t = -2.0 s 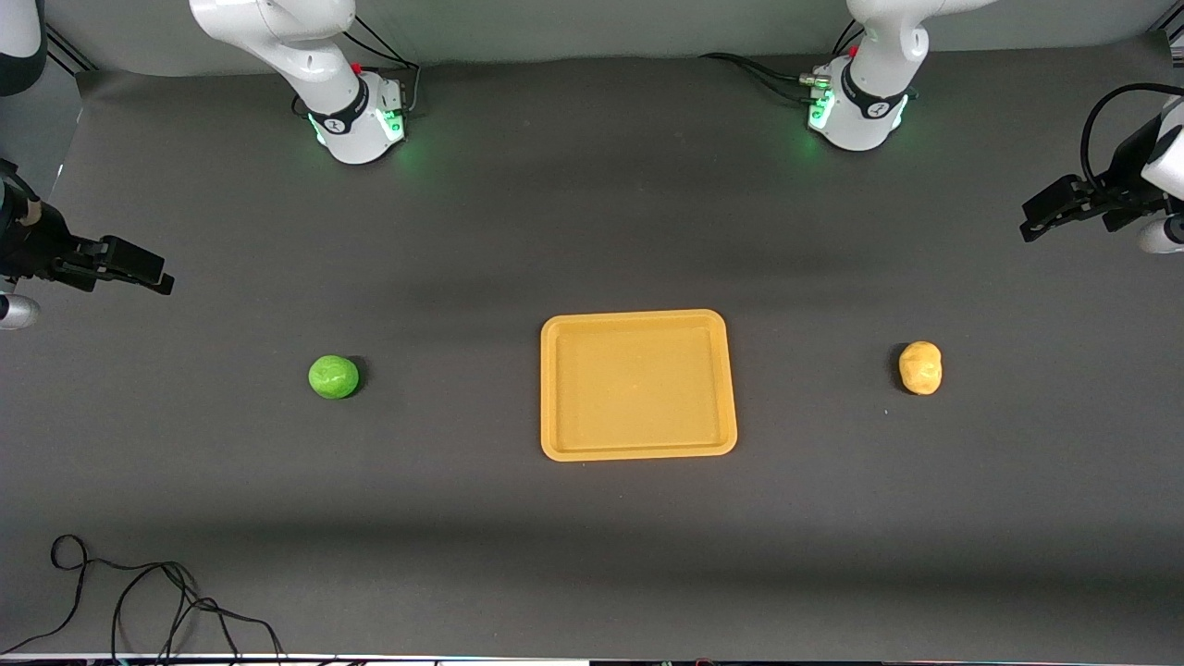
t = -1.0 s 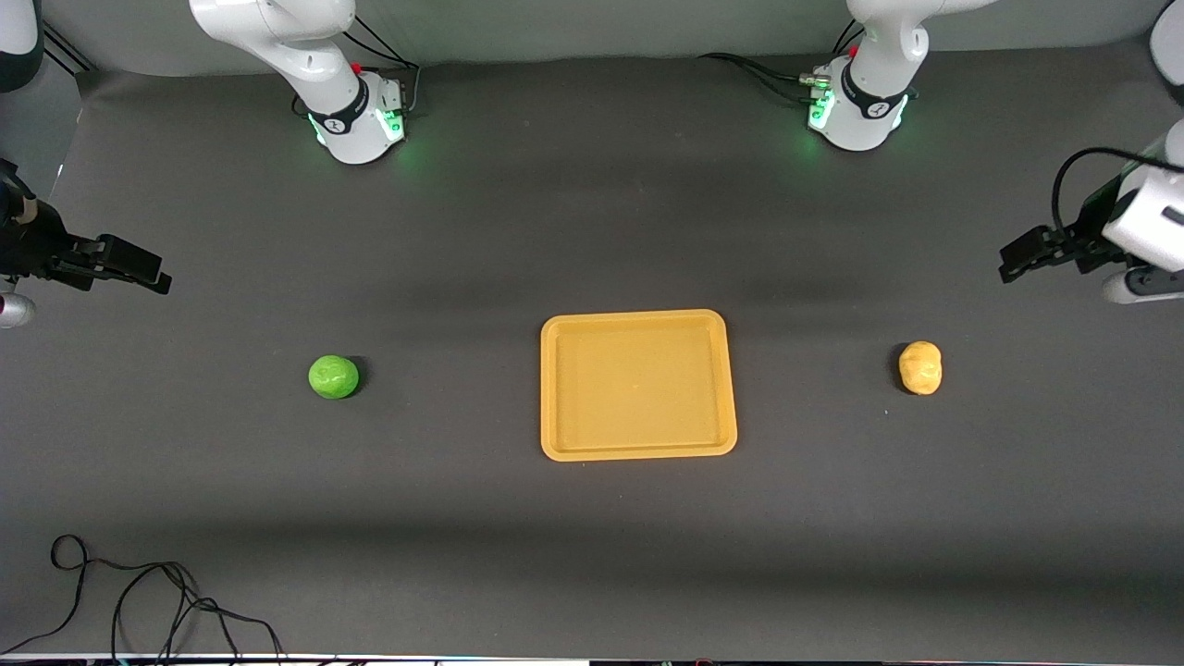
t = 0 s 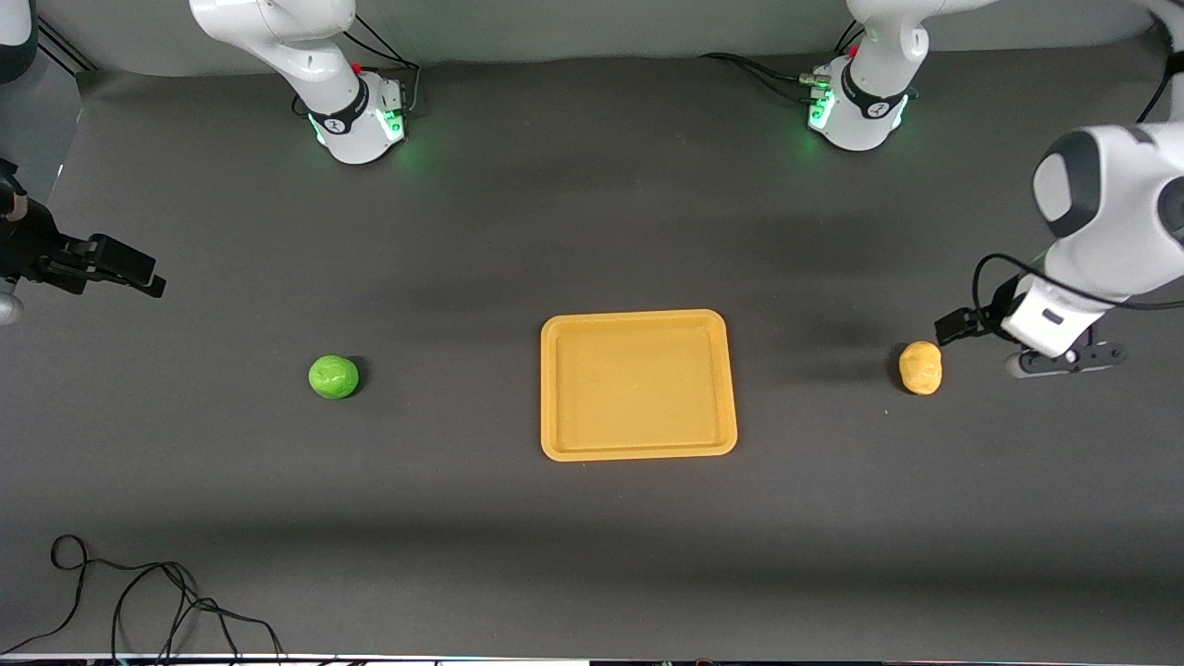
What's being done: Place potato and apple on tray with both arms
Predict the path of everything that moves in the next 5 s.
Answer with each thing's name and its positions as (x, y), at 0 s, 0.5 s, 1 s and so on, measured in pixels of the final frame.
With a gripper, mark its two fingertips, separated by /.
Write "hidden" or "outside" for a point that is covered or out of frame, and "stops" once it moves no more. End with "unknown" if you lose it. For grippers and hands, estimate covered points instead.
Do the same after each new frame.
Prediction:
yellow potato: (919, 366) (919, 366) (919, 366) (922, 368) (916, 358) (871, 325) (796, 319) (734, 341) (722, 357) (709, 373) (699, 379)
robot's left gripper: (943, 339)/(1000, 333) (912, 371)/(965, 367) (894, 372)/(942, 368) (899, 373)/(934, 370) (929, 363)/(967, 359) (910, 328)/(949, 319) (765, 323)/(802, 310) (700, 356)/(731, 341) (679, 378)/(709, 363) (691, 386)/(722, 371) (686, 387)/(716, 373)
robot's right gripper: (87, 286)/(159, 290) (93, 290)/(164, 293) (94, 290)/(165, 293) (94, 290)/(165, 293) (100, 291)/(171, 294) (102, 292)/(172, 295) (102, 293)/(172, 296) (104, 293)/(174, 297) (106, 294)/(176, 297) (132, 307)/(199, 309) (166, 322)/(229, 323)

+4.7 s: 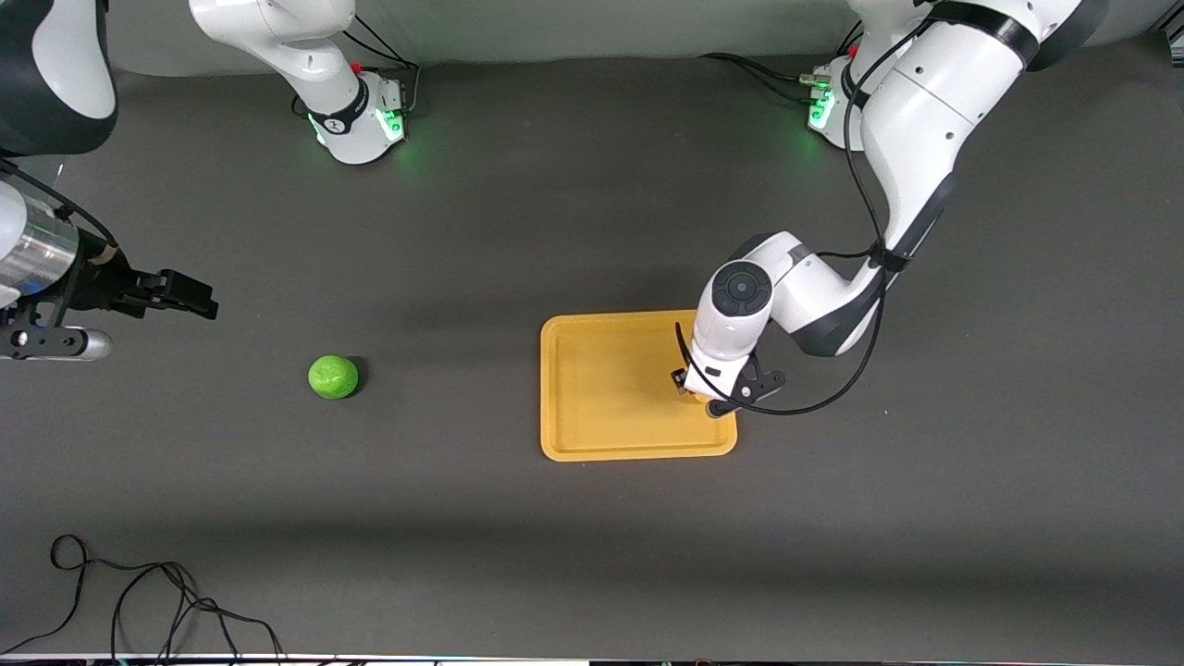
green apple: (333, 376) (333, 376) (333, 376) (333, 376) (333, 376) (333, 376) (332, 378) (332, 385) (418, 387) (543, 385) (606, 385)
robot's left gripper: (691, 387)/(721, 373) (677, 384)/(713, 368) (681, 389)/(725, 368) (717, 395)/(766, 370) (846, 379)/(909, 363) (961, 347)/(1032, 341) (1018, 315)/(1095, 312) stops
robot's right gripper: (147, 310)/(212, 312) (195, 332)/(254, 330) (243, 346)/(297, 344) (258, 347)/(309, 344) (288, 360)/(336, 357) (298, 372)/(345, 368) (310, 377)/(354, 374) (304, 388)/(344, 385) (406, 382)/(449, 382) (533, 379)/(576, 386) (584, 380)/(624, 387)

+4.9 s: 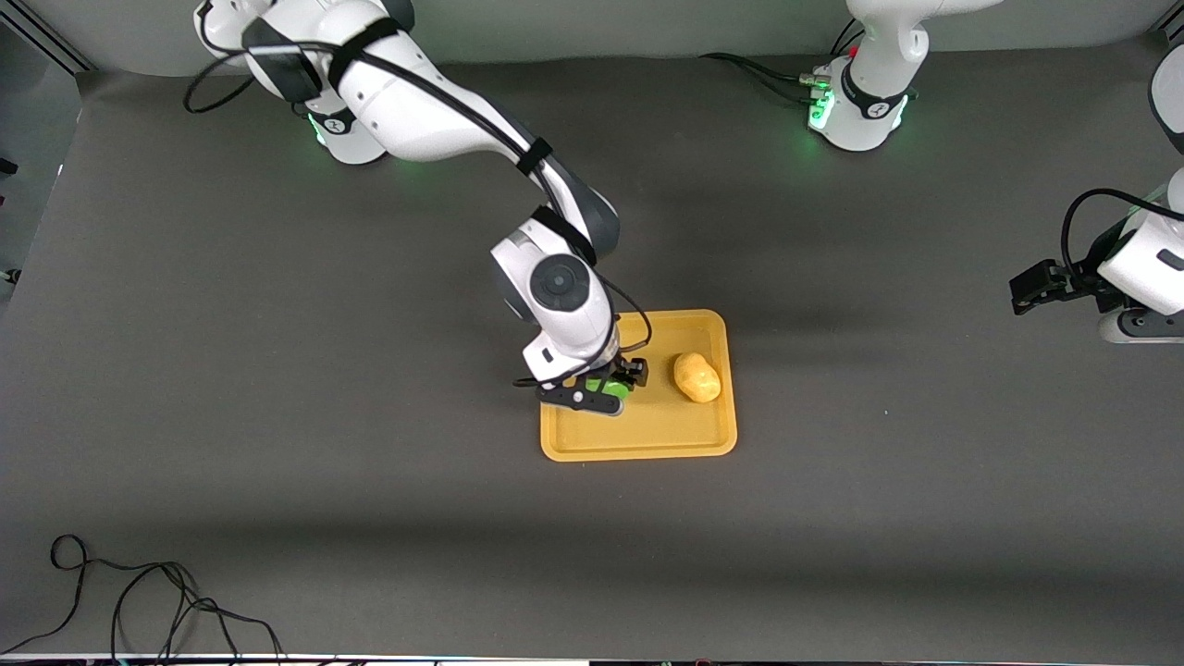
robot's left gripper: (1019, 308)/(1097, 306) (1016, 306)/(1094, 304) (1016, 305)/(1093, 303) (1016, 305)/(1093, 303) (1025, 299)/(1104, 297) (1024, 299)/(1103, 296) (1024, 298)/(1102, 296) (1024, 298)/(1102, 296) (1024, 297)/(1103, 295) (1029, 288)/(1109, 285) (1031, 286)/(1111, 283)
robot's right gripper: (586, 379)/(627, 386) (580, 380)/(620, 387) (591, 378)/(631, 385) (596, 374)/(635, 380) (593, 376)/(633, 383) (592, 376)/(633, 383) (589, 376)/(636, 384) (555, 389)/(608, 398) (452, 371)/(509, 378) (292, 351)/(353, 357) (137, 280)/(201, 286)

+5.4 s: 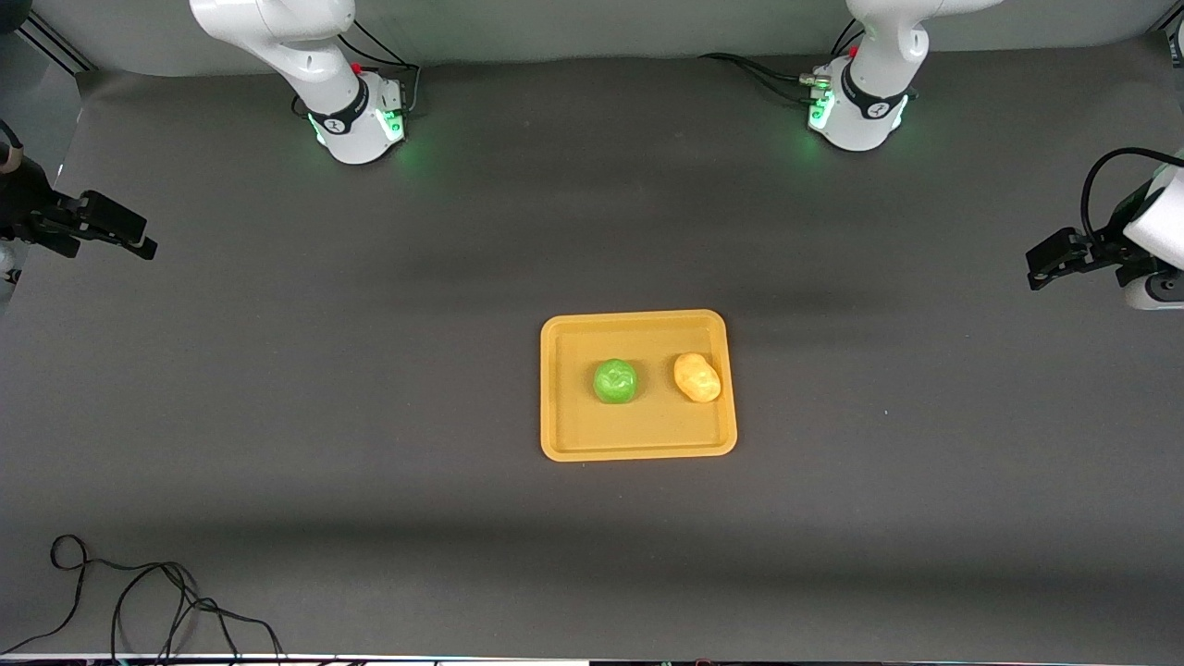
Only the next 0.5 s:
robot's right gripper: (81, 251)/(151, 253) (109, 251)/(178, 249)

